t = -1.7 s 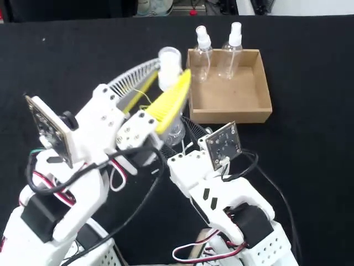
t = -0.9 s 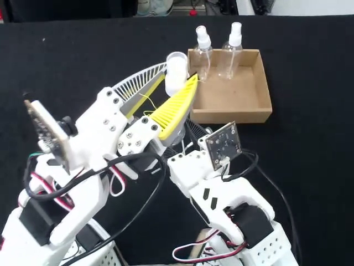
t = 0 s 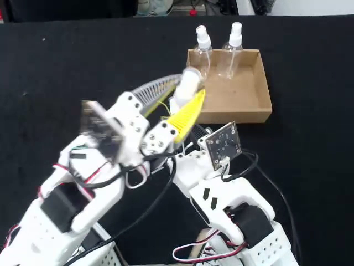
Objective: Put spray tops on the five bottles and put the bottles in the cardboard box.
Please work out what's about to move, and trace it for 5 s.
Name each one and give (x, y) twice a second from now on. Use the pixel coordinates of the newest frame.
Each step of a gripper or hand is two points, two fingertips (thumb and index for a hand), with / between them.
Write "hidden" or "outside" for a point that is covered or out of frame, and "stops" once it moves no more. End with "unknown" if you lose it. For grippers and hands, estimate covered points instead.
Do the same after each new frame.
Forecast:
white spray top: (185, 92) (181, 97) (174, 104) (168, 109) (169, 111) (168, 115) (166, 119) (184, 112) (207, 94) (234, 68) (259, 45)
clear plastic bottle: (172, 129) (172, 130) (171, 131) (169, 132) (170, 133) (170, 134) (170, 136) (184, 133) (204, 116) (229, 90) (250, 68)
left gripper: (184, 75)/(205, 89) (179, 83)/(198, 95) (170, 91)/(189, 102) (163, 98)/(184, 107) (164, 99)/(185, 108) (160, 101)/(183, 111) (156, 103)/(182, 114) (137, 89)/(167, 100) (125, 95)/(149, 103) (116, 114)/(130, 117) (110, 129)/(114, 129)
right gripper: (154, 136)/(180, 116) (154, 136)/(180, 117) (154, 137)/(179, 117) (154, 137)/(179, 117) (154, 137)/(179, 117) (154, 138)/(179, 117) (154, 138)/(179, 117) (167, 127)/(195, 112) (189, 107)/(217, 98) (216, 81)/(243, 78) (240, 59)/(265, 60)

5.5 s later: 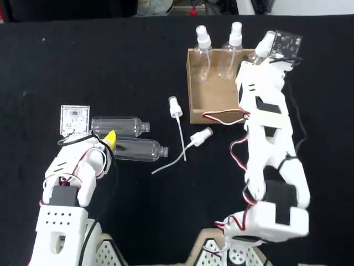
white spray top: (264, 46) (262, 47) (262, 41) (261, 40) (261, 40) (261, 40) (263, 39) (265, 38) stops
human hand: outside (320, 265)/(292, 245) (321, 252)/(294, 226) (315, 244)/(289, 221) (314, 241)/(288, 221) (317, 238)/(286, 221) (323, 235)/(286, 221) (327, 231)/(286, 221) (334, 231)/(289, 221) (342, 235)/(293, 223) (348, 237)/(298, 225)

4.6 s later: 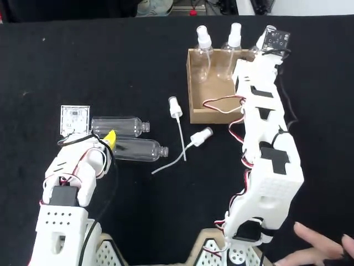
clear plastic bottle: (137, 150) (137, 150) (137, 150) (137, 150) (137, 150) (137, 150) (137, 150) (137, 150) (137, 150) (137, 150) (125, 158)
left gripper: (110, 130)/(114, 130) (110, 130)/(114, 130) (110, 130)/(114, 130) (110, 130)/(114, 130) (110, 130)/(114, 130) (110, 130)/(114, 130) (106, 130)/(110, 130) (87, 128)/(91, 127) (61, 123)/(64, 121) (45, 120)/(48, 118) (45, 120)/(48, 118)
right gripper: (237, 60)/(266, 63) (237, 60)/(267, 64) (240, 56)/(270, 59) (239, 59)/(269, 63) (239, 59)/(270, 63) (241, 60)/(273, 63) (229, 78)/(262, 78) (179, 110)/(208, 102) (141, 139)/(162, 123) (125, 162)/(137, 140) (125, 168)/(133, 151)
human hand: (344, 236)/(294, 224) (349, 238)/(299, 225) (353, 248)/(303, 229) (351, 253)/(301, 238) (349, 256)/(301, 243) (353, 265)/(308, 255) outside outside outside outside outside

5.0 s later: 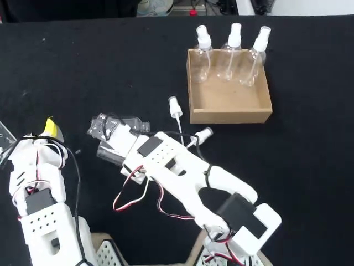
clear plastic bottle: (125, 158) (147, 127) (260, 156) (291, 175) (285, 181) (286, 188) (267, 176) (254, 164) (254, 162) (260, 161) hidden
clear plastic bottle: (119, 127) (118, 134) stops
right gripper: (125, 168)/(133, 151) (141, 138)/(154, 120) (251, 157)/(271, 156) (281, 171)/(302, 178) (285, 176)/(306, 181) (280, 187)/(301, 184) (261, 169)/(278, 178) (252, 154)/(266, 168) (260, 168)/(251, 152) (264, 172)/(256, 157) (266, 181)/(271, 164)

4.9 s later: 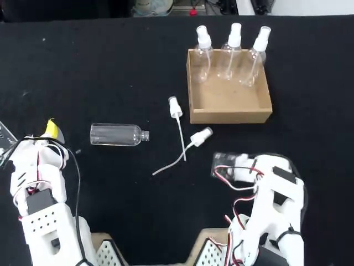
clear plastic bottle: hidden hidden (294, 175) (303, 178) (311, 182) hidden hidden hidden hidden hidden hidden
right gripper: (264, 183)/(267, 163) (275, 175)/(288, 167) (284, 169)/(305, 168) (291, 165)/(314, 163) (299, 161)/(323, 159) (309, 168)/(333, 167) (318, 181)/(341, 181) (309, 183)/(332, 184) (299, 174)/(322, 178) (295, 167)/(319, 174) (296, 164)/(320, 172)

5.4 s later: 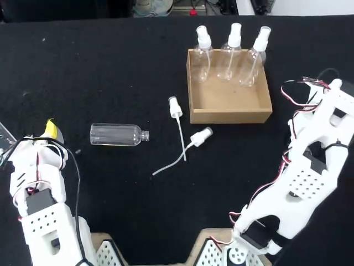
clear plastic bottle: (307, 175) (307, 173) (307, 173) (308, 173) (316, 163) (303, 143) (282, 132) (257, 129) (217, 129) (196, 130) (231, 132)
left gripper: (46, 121)/(49, 120) (46, 121)/(49, 120) (46, 121)/(49, 120) (46, 121)/(49, 120) (46, 121)/(49, 120) (46, 121)/(49, 120) (46, 121)/(49, 120) (46, 121)/(49, 120) (48, 121)/(51, 119) (79, 123)/(82, 122) (138, 140)/(142, 141)
right gripper: (297, 162)/(321, 171) (298, 163)/(320, 172) (300, 163)/(320, 172) (302, 163)/(322, 172) (310, 150)/(330, 158) (295, 129)/(317, 136) (270, 120)/(296, 125) (242, 119)/(271, 120) (201, 121)/(231, 113) (180, 126)/(210, 112) (215, 124)/(246, 119)

